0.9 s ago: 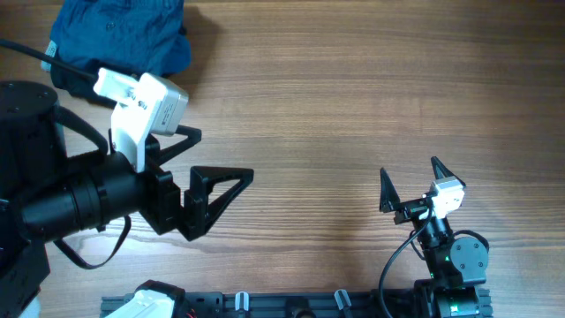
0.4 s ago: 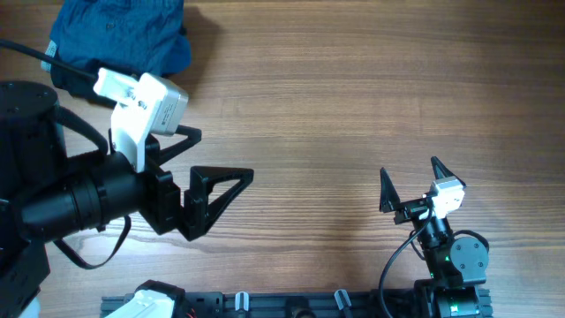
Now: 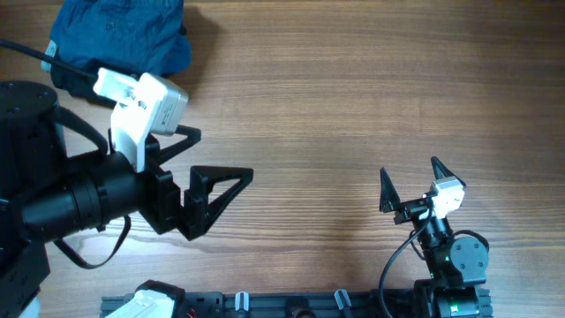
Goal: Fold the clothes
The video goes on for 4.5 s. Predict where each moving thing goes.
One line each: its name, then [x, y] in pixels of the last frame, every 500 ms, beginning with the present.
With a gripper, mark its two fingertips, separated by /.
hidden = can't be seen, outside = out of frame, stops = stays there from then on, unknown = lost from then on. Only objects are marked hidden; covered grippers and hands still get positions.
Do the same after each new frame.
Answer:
robot's left gripper: [202, 135]/[249, 174] [170, 131]/[225, 183] [205, 152]/[245, 184] [196, 168]/[235, 188] [173, 161]/[217, 177] [168, 160]/[212, 172] [163, 167]/[206, 173] stops

